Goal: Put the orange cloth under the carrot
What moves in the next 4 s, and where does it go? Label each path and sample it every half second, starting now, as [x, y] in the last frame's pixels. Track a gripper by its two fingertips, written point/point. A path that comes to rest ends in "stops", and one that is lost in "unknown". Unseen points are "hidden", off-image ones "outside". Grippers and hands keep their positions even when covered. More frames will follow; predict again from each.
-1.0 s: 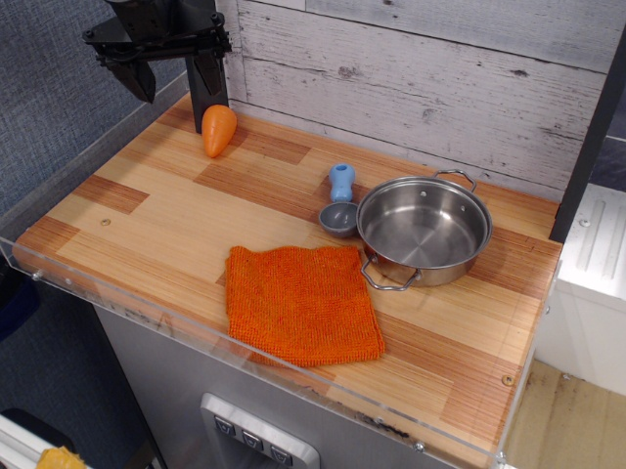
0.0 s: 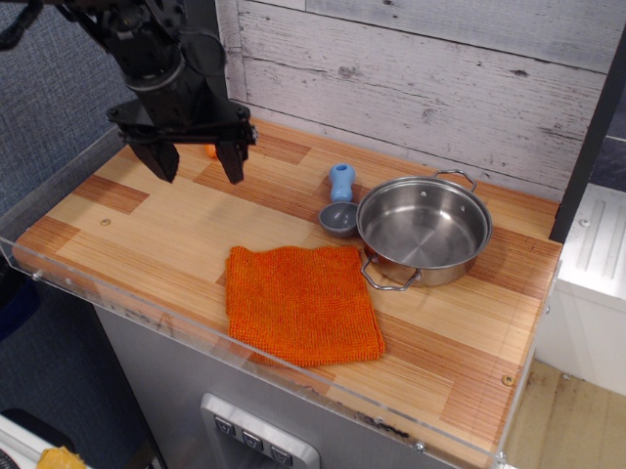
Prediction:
orange cloth: [301, 304] [301, 304] [301, 304] [304, 303] [297, 291] [279, 265] [240, 225] [211, 198] [192, 182]
gray scoop with blue handle: [339, 203] [339, 203] [339, 203] [339, 203] [336, 198] [328, 184] [315, 164] [309, 156] [309, 156]
black robot gripper: [169, 182]/[236, 183] [191, 225]/[260, 236] [212, 271]/[279, 297] [240, 289]/[304, 323] [243, 286]/[305, 319] [226, 265]/[287, 292] [190, 228]/[250, 247] [160, 198]/[221, 211] [137, 176]/[199, 184]

